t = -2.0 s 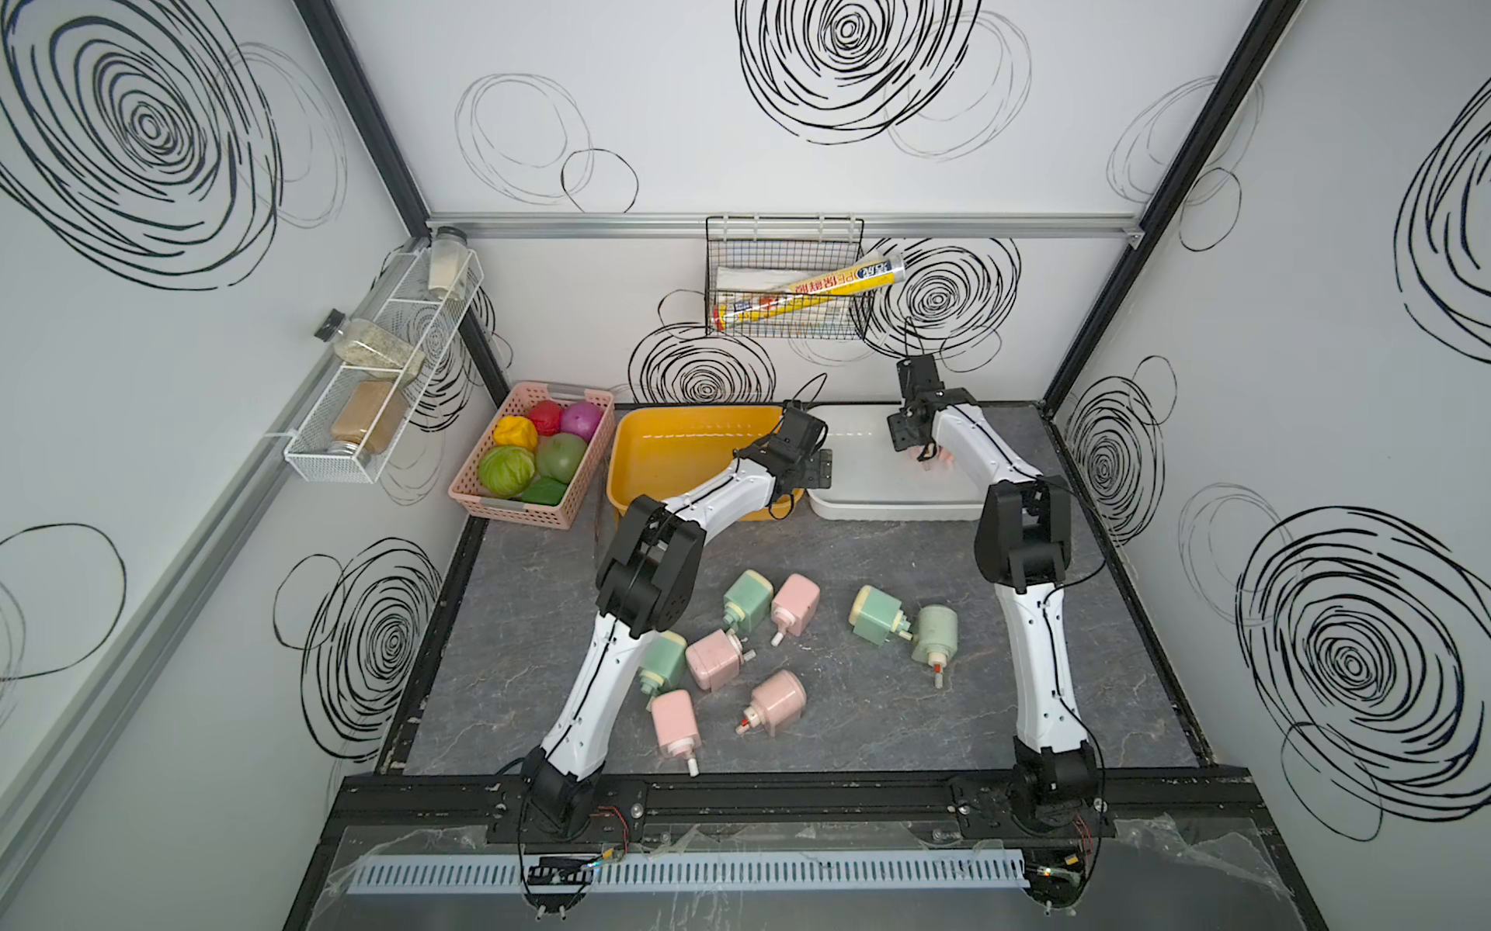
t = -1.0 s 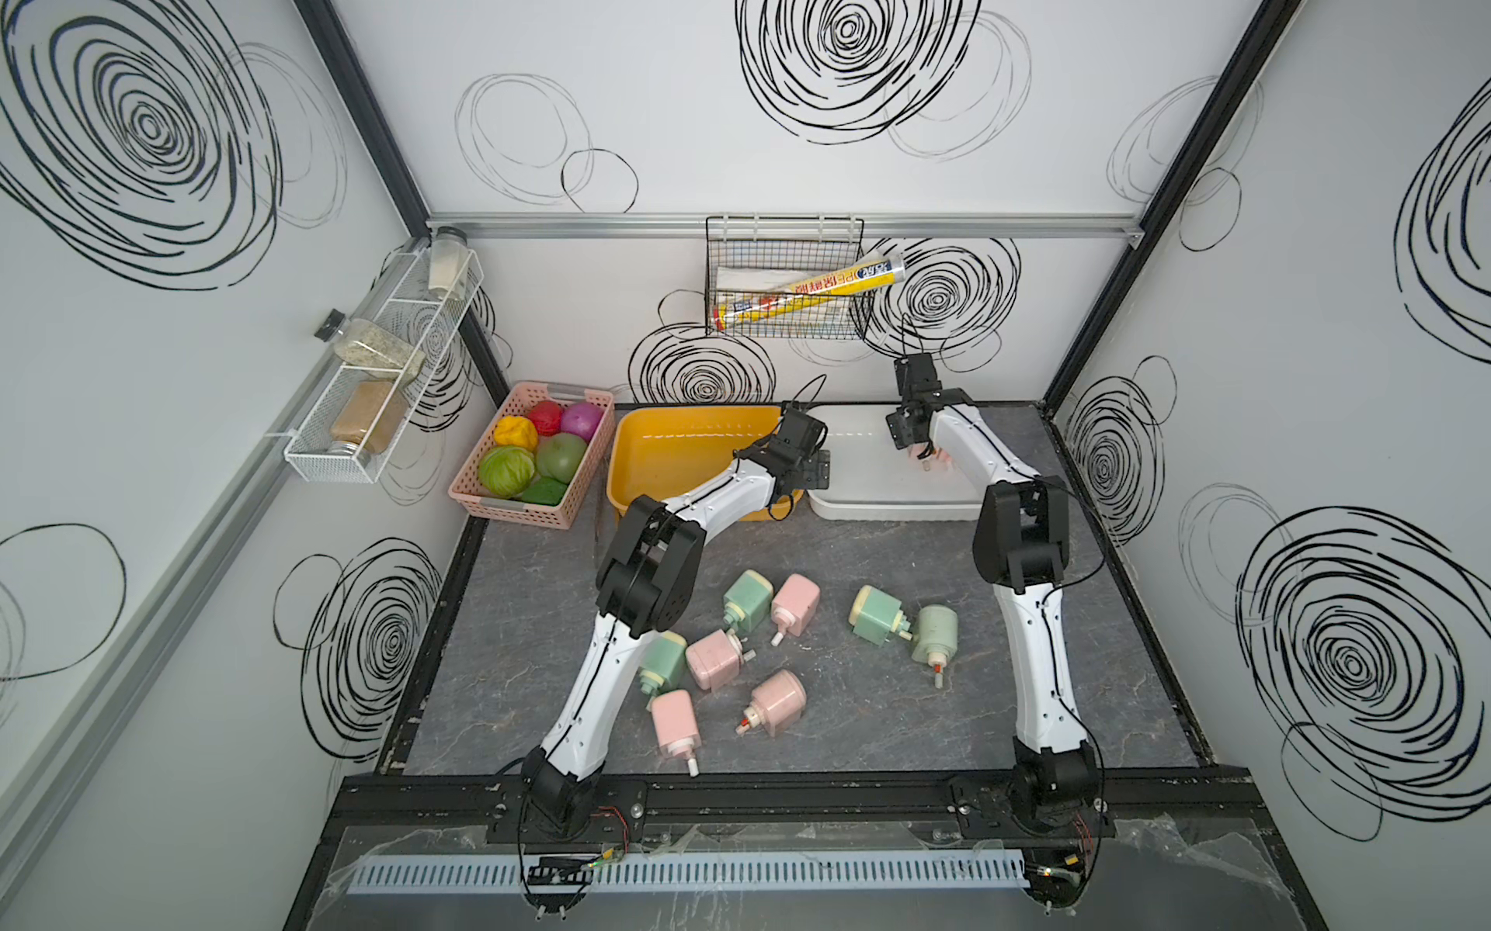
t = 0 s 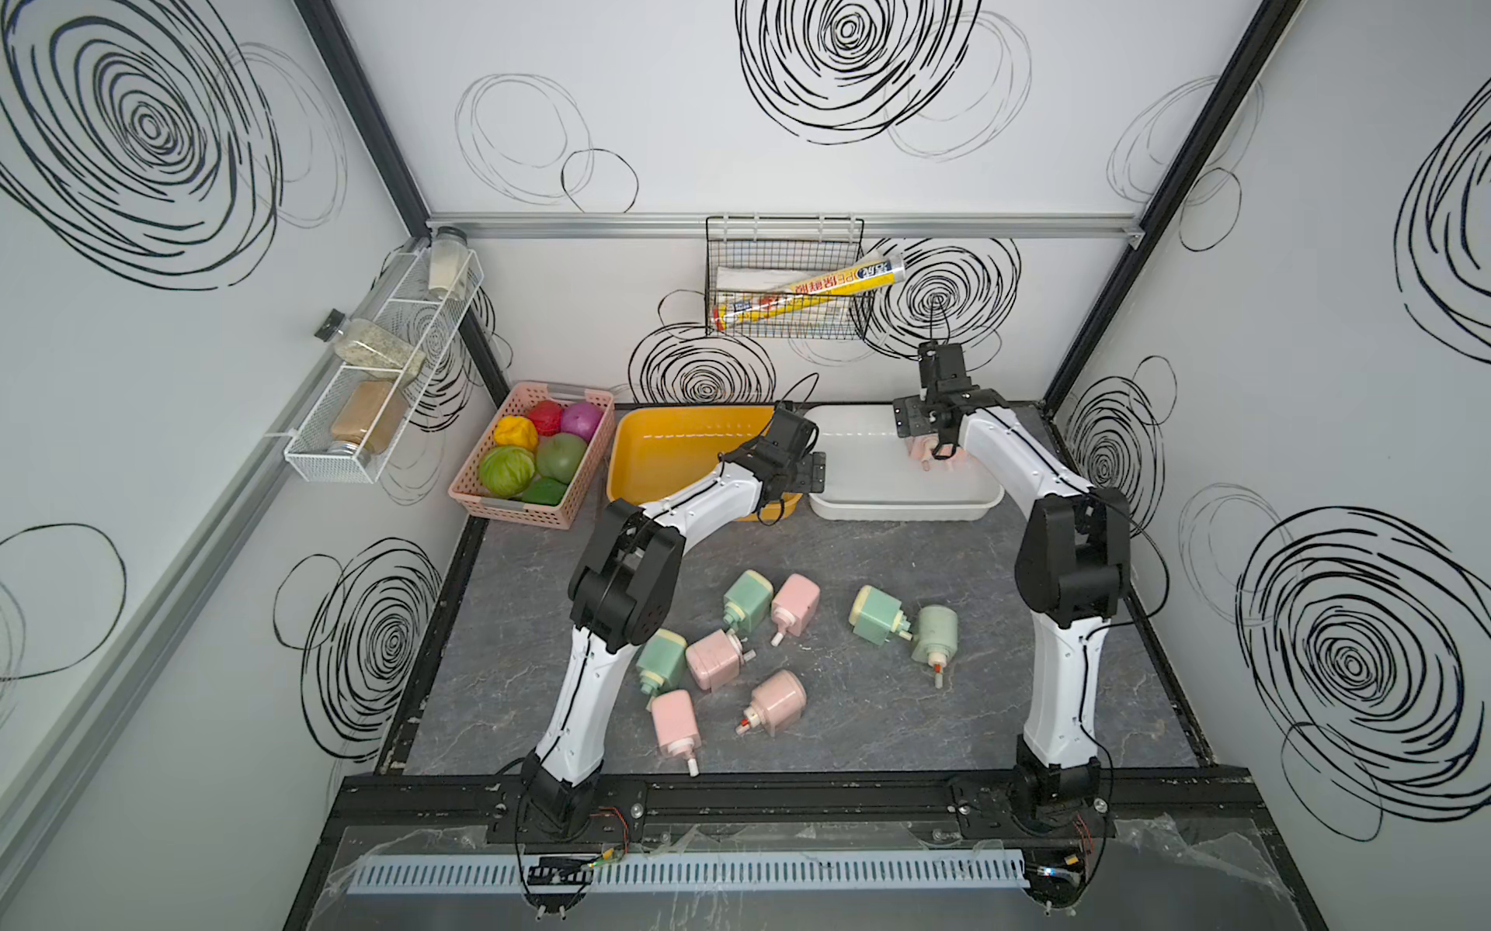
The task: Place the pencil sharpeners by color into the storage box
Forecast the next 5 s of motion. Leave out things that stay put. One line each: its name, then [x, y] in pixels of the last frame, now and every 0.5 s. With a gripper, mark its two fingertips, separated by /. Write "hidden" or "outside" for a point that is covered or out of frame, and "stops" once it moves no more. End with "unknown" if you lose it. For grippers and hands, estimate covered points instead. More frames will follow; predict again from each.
pink square pencil sharpener: [794, 605] [794, 605] [794, 605] [794, 605] [794, 605] [794, 606] [792, 610] [792, 610] [792, 610] [794, 595] [784, 557]
left gripper: [825, 454]/[822, 491] [818, 478]/[816, 516] [812, 502]/[810, 541] [806, 517]/[804, 561] [826, 553]/[815, 597] [848, 563]/[831, 604] [839, 576]/[819, 609] [838, 575]/[817, 610] [833, 575]/[813, 608] [825, 564]/[806, 595] [793, 534]/[774, 555]
right gripper: [895, 405]/[899, 435] [908, 428]/[910, 461] [921, 452]/[921, 487] [941, 475]/[939, 514] [931, 508]/[937, 551] [926, 528]/[937, 573] [929, 526]/[941, 573] [931, 527]/[941, 573] [926, 529]/[940, 577] [906, 538]/[928, 586] [841, 566]/[872, 615]

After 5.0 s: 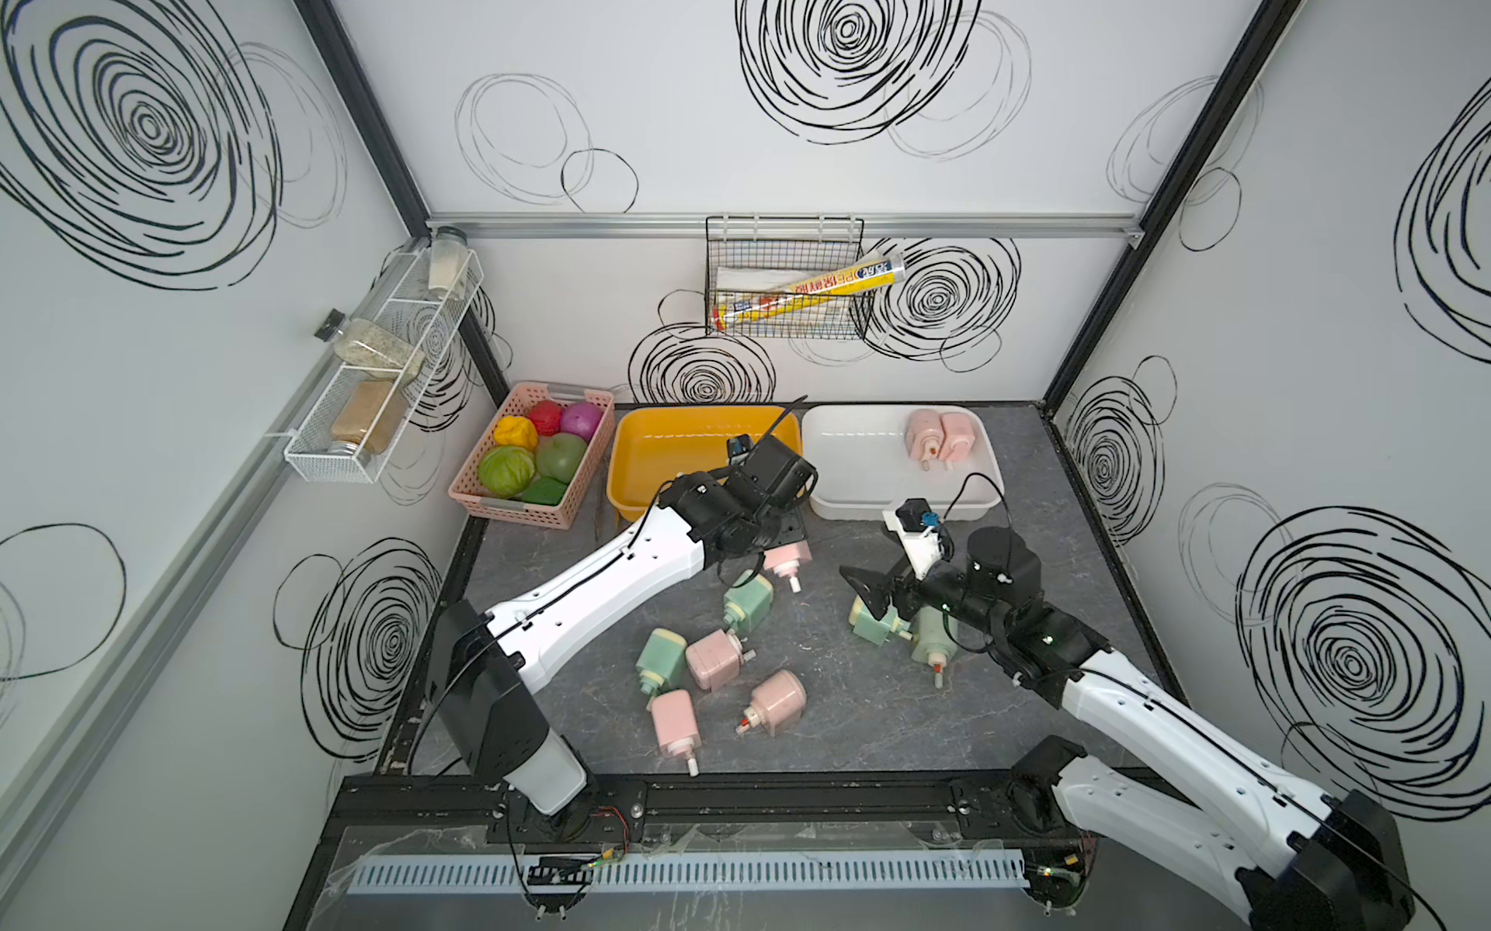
pink square pencil sharpener: [785, 559] [768, 539] [763, 533] [757, 533] [760, 533] [762, 535] [769, 523] [836, 475] [887, 443] [893, 425] [890, 424]
left gripper: [794, 535]/[776, 556] [767, 516]/[747, 545] [759, 512]/[740, 543] [754, 512]/[735, 544] [756, 510]/[736, 548] [759, 505]/[735, 554] [763, 487]/[729, 556] [766, 444]/[768, 488] [795, 443]/[802, 480] [817, 443]/[817, 482] [820, 446]/[820, 484]
right gripper: [841, 568]/[876, 617] [837, 539]/[822, 595] [799, 509]/[781, 573] [781, 500]/[768, 560] [769, 505]/[761, 553] [760, 511]/[754, 550] [769, 502]/[763, 539] [843, 455]/[828, 491] [884, 438]/[881, 471] [881, 425]/[886, 457] [879, 422]/[882, 454]

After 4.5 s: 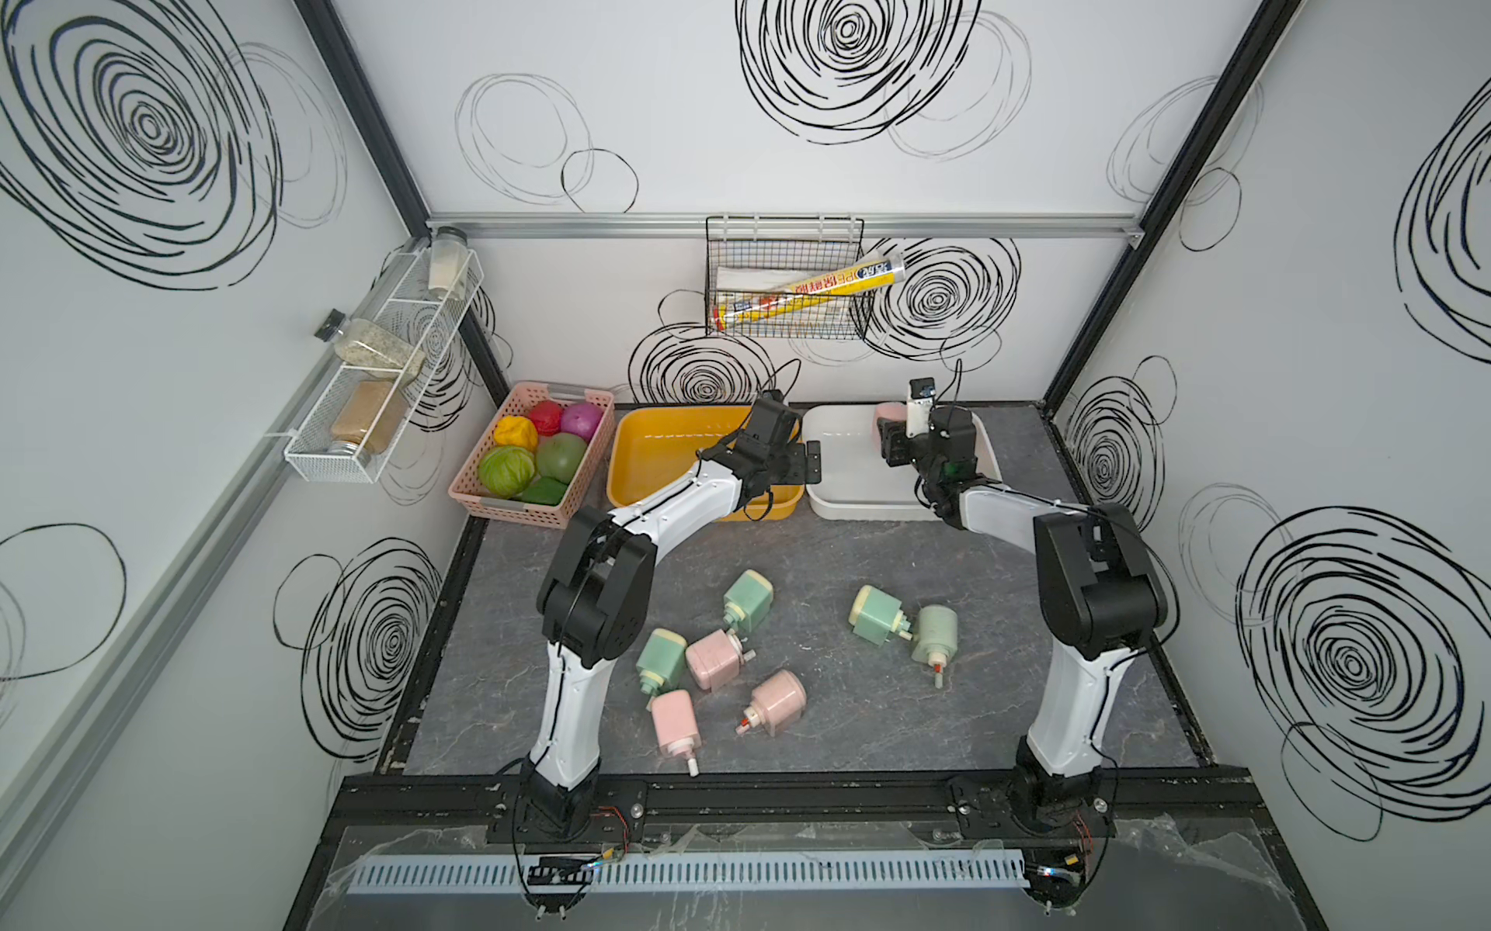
right gripper: [881, 424]/[885, 456] [879, 422]/[881, 454] [877, 420]/[878, 452] [877, 416]/[877, 449] [874, 414]/[874, 447] [867, 417]/[867, 450] [864, 405]/[869, 435] [853, 412]/[865, 442] stops

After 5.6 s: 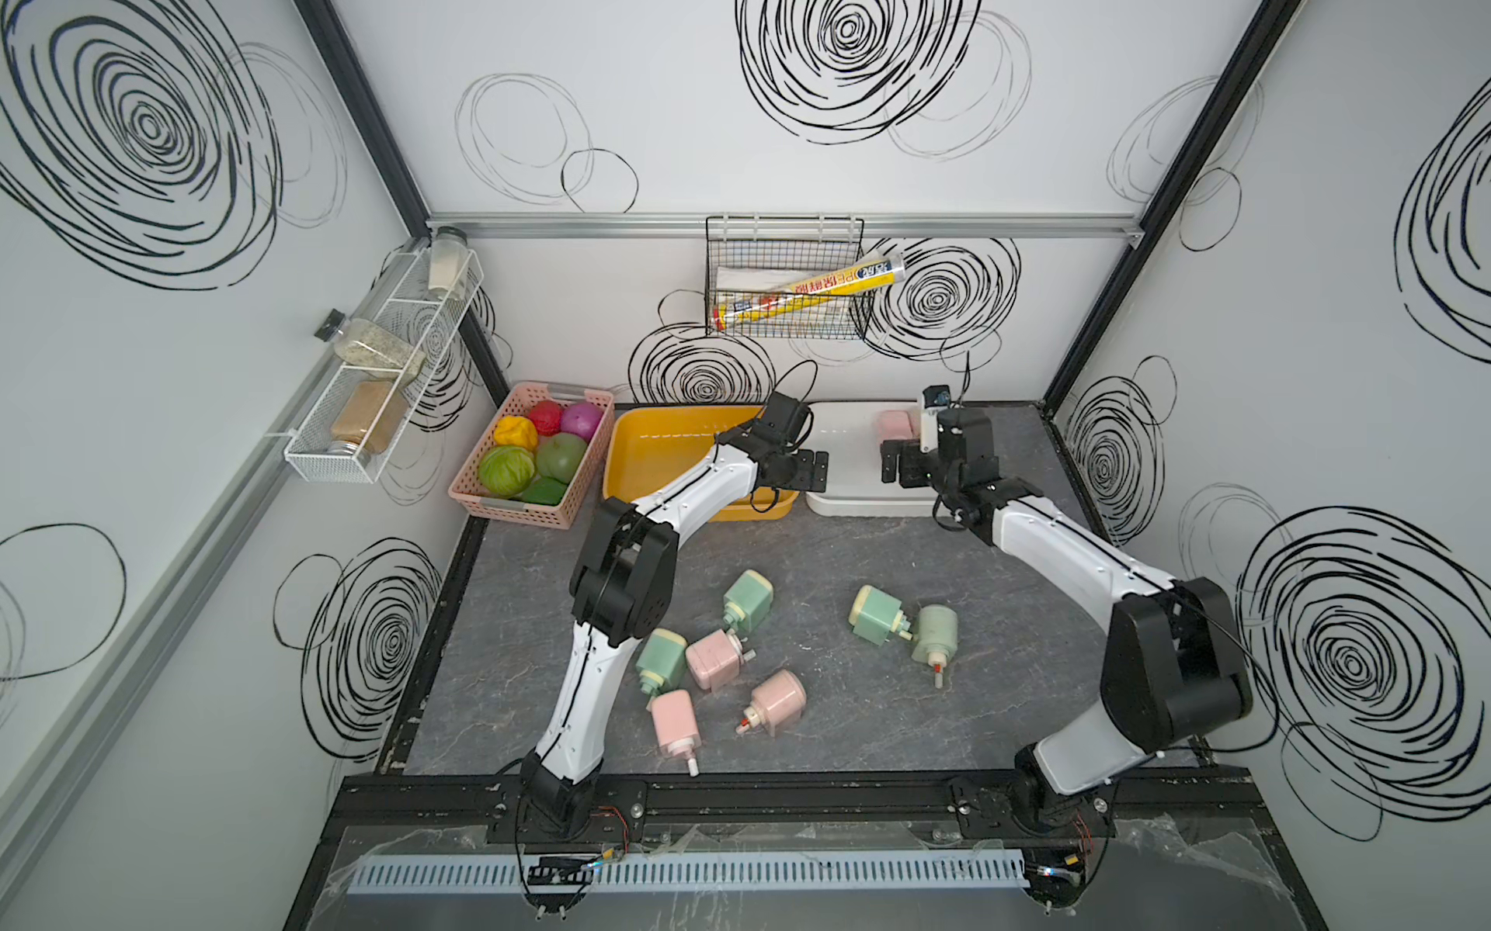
left gripper: [827, 454]/[825, 491] [815, 496]/[806, 538] [827, 610]/[806, 652] [834, 682]/[799, 712] [834, 712]/[797, 735] [836, 702]/[801, 727] [835, 695]/[800, 719] [836, 678]/[802, 706] [821, 658]/[792, 698] [812, 676]/[785, 712] [812, 685]/[789, 715]
right gripper: [883, 442]/[883, 482] [874, 493]/[885, 533] [897, 512]/[906, 554] [909, 517]/[918, 561] [916, 521]/[923, 566] stops

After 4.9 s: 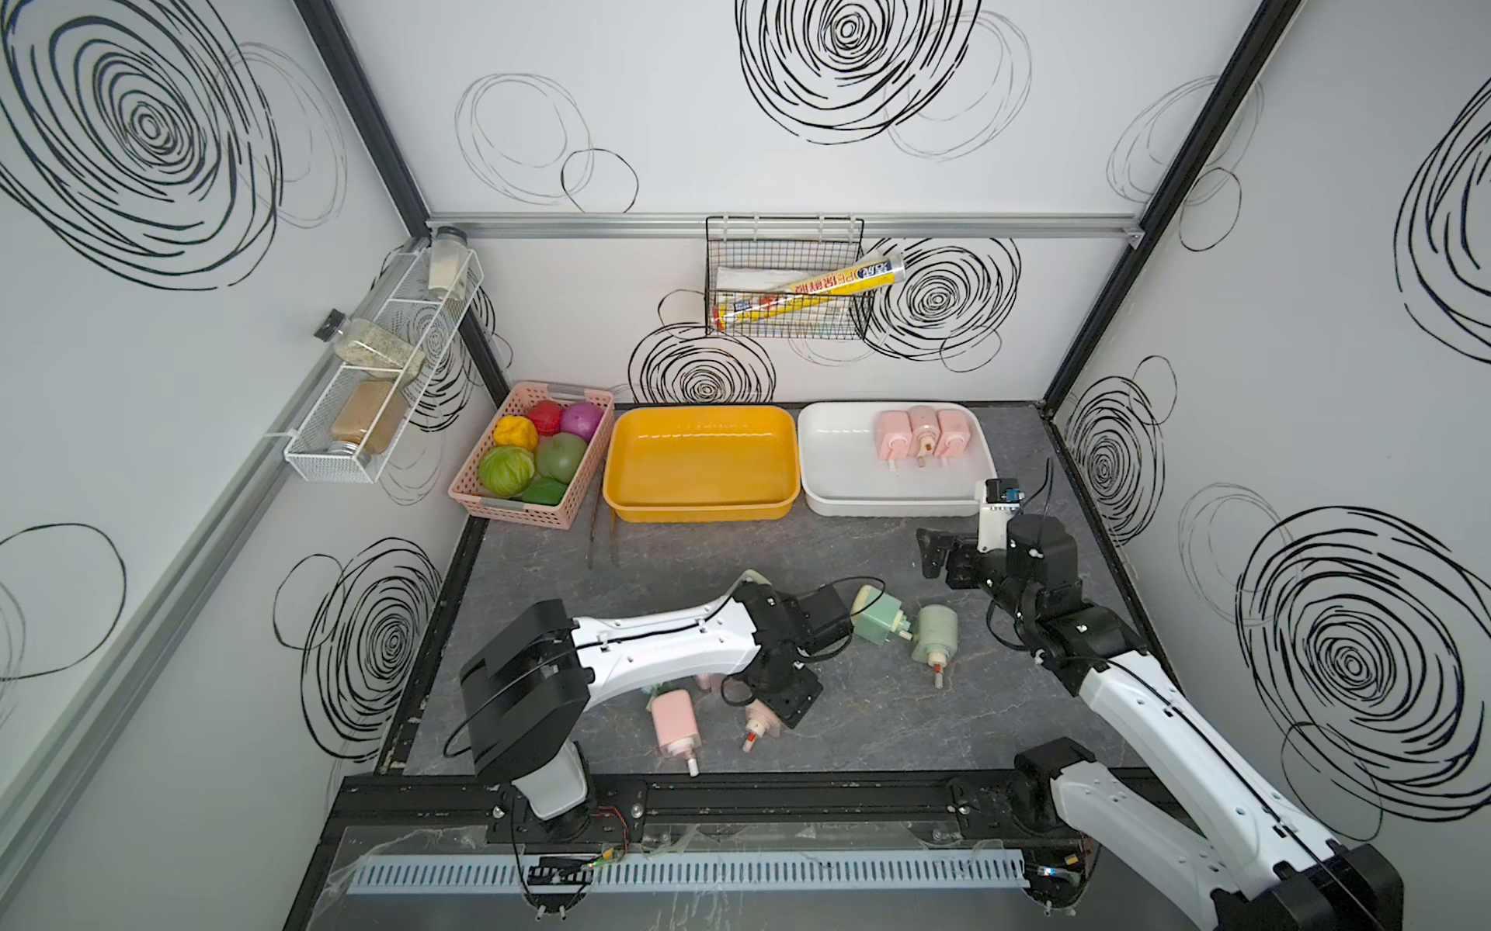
pink round pencil sharpener: [767, 710] [787, 684] [813, 661] [814, 661] [816, 661] [820, 659] stops
left gripper: [808, 691]/[785, 722] [825, 659]/[804, 689] [843, 635]/[825, 663] [848, 617]/[834, 659] [849, 629]/[838, 671] [820, 584]/[813, 631] [757, 556]/[757, 600] stops
right gripper: [918, 531]/[925, 575] [916, 531]/[925, 577] [911, 535]/[920, 580] [897, 554]/[913, 596] [888, 569]/[909, 614] [857, 600]/[885, 645] [822, 645]/[836, 687] [801, 654]/[806, 696] [808, 657]/[816, 701] stops

